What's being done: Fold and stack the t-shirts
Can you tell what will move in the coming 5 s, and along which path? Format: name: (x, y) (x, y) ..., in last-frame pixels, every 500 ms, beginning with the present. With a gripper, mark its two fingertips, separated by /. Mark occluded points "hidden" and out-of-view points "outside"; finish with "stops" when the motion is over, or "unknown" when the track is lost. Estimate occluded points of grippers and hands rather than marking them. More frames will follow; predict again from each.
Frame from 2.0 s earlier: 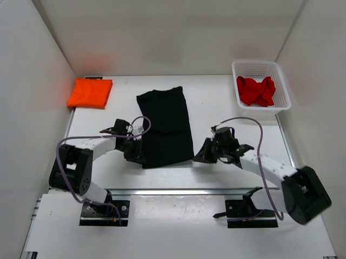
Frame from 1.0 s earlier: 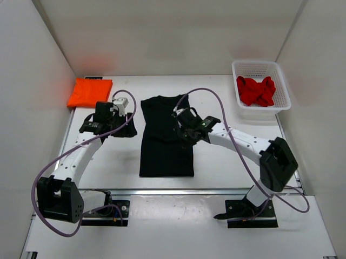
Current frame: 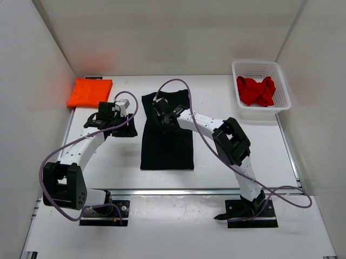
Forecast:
robot's left gripper: (126, 133)/(138, 133) (138, 127)/(147, 127) (144, 128)/(152, 128) (147, 127)/(152, 128) (151, 127)/(152, 127) (149, 125)/(151, 125) (142, 123)/(152, 125) (132, 133)/(145, 135) (139, 163)/(150, 163) (143, 166)/(146, 165) (143, 162)/(144, 162)
robot's right gripper: (165, 131)/(165, 131) (186, 120)/(191, 120) (186, 127)/(191, 128) (185, 129)/(189, 130) (185, 129)/(189, 130) (189, 128)/(189, 128) (186, 125)/(191, 126) (188, 143)/(197, 143) (185, 160)/(192, 162) (186, 165)/(191, 166) (189, 163)/(189, 163)

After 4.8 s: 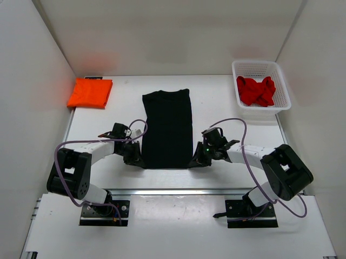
black t-shirt: (167, 130) (165, 134) (162, 136) (160, 135) (160, 132) (161, 129) (161, 128) (161, 128) (161, 128) (161, 127) (163, 124)
robot's left gripper: (144, 166)/(145, 166) (142, 164)/(142, 164) (138, 158)/(139, 158) (134, 131)/(134, 130) (136, 119)/(136, 119) (136, 113)/(136, 113) (128, 118)/(141, 113) (130, 116)/(143, 114) (128, 123)/(142, 119) stops
robot's right gripper: (189, 166)/(189, 166) (188, 160)/(188, 160) (188, 156)/(188, 156) (185, 129)/(185, 129) (182, 108)/(182, 108) (180, 107)/(180, 107) (181, 104)/(184, 105) (169, 103)/(177, 104) (173, 104)/(180, 106) (172, 105)/(172, 105) (175, 94)/(175, 94)

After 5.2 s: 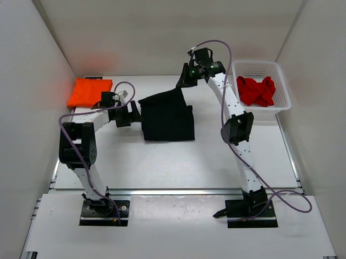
black t-shirt: (168, 117) (170, 117) (171, 118) (171, 120) (171, 120) (171, 120) (174, 121) (170, 117) (152, 109) (133, 101) (114, 94)
robot's left gripper: (131, 124)/(144, 120) (142, 133)/(155, 133) (142, 134)/(154, 135) (138, 128)/(151, 127) (144, 125)/(156, 123) (149, 127)/(159, 123) (159, 128)/(160, 127) (156, 119)/(157, 119) (138, 109)/(140, 109) (114, 95)/(116, 96) (90, 84)/(93, 84)
robot's right gripper: (177, 86)/(177, 86) (182, 88)/(182, 88) (192, 91)/(192, 91) (193, 99)/(200, 101) (198, 92)/(198, 92) (191, 103)/(191, 103) (189, 112)/(189, 112) (191, 102)/(191, 102) (203, 77)/(203, 77) (204, 81)/(204, 81) (201, 82)/(201, 82)

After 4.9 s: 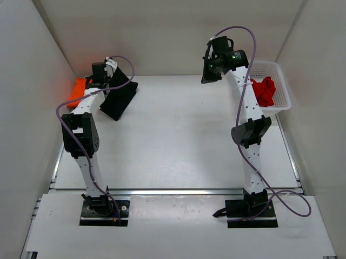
black t-shirt: (117, 94) (94, 91) (89, 97) stops
red t-shirt: (256, 92) (256, 92) (256, 92) (256, 92) (256, 92) (256, 92) (255, 92) (256, 87) (259, 60) (206, 74) (166, 112)
robot's left gripper: (95, 84)/(97, 85) (71, 83)/(74, 84) (56, 89)/(74, 88) (70, 88)/(89, 89) (144, 115)/(157, 126) (138, 124)/(151, 136) (151, 117)/(163, 127) (145, 115)/(158, 124) (144, 107)/(158, 116) (109, 83)/(128, 89) (108, 87)/(127, 93)
robot's right gripper: (202, 82)/(202, 82) (200, 83)/(200, 83) (200, 85)/(200, 85) (205, 90)/(205, 90) (261, 91)/(276, 96) (263, 87)/(274, 94) (251, 91)/(261, 96) (257, 86)/(257, 86) (275, 20)/(275, 20) (195, 2)/(195, 2) (191, 73)/(205, 77)

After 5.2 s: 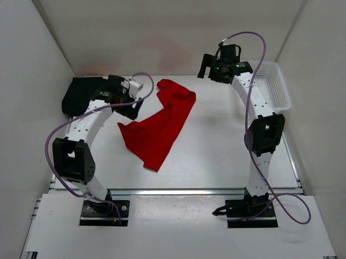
red t-shirt: (160, 125) (161, 126) (161, 128) (161, 128) (163, 126) (169, 124) (171, 124) stops
robot's left gripper: (124, 109)/(138, 117) (140, 151)/(151, 160) (151, 163)/(154, 164) (143, 163)/(148, 166) (131, 137)/(140, 140) (130, 120)/(140, 123) (128, 135)/(137, 139) (126, 137)/(137, 140) (127, 136)/(138, 136) (135, 140)/(137, 140) (135, 142)/(135, 142)
robot's right gripper: (198, 76)/(214, 79) (185, 85)/(201, 84) (185, 87)/(200, 86) (172, 106)/(186, 104) (188, 104)/(188, 104) (203, 118)/(213, 122) (178, 114)/(189, 112) (182, 120)/(193, 119) (184, 121)/(192, 120) (190, 117)/(196, 116) (188, 119)/(192, 119)

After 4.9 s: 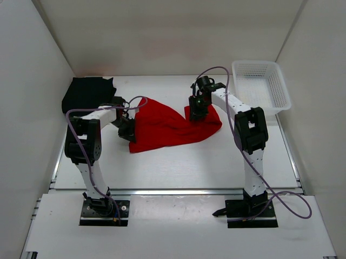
red t-shirt: (172, 126) (172, 121) (171, 95) (167, 99) (167, 118) (166, 127) (166, 127) (165, 93) (169, 119) (174, 124) (174, 104)
robot's left gripper: (135, 142)/(135, 142) (135, 140)/(135, 140) (119, 84)/(119, 84) (112, 120)/(112, 120) (111, 149)/(111, 149) (111, 148)/(111, 148) (110, 147)/(110, 147) (112, 70)/(112, 70) (112, 129)/(112, 129) (111, 149)/(111, 149) (118, 56)/(118, 56)
robot's right gripper: (190, 120)/(193, 120) (190, 122)/(190, 122) (218, 69)/(218, 69) (213, 131)/(216, 132) (215, 160)/(225, 163) (211, 165)/(223, 167) (213, 164)/(213, 164) (229, 78)/(229, 78) (230, 153)/(230, 153) (229, 150)/(229, 150) (243, 67)/(243, 67)

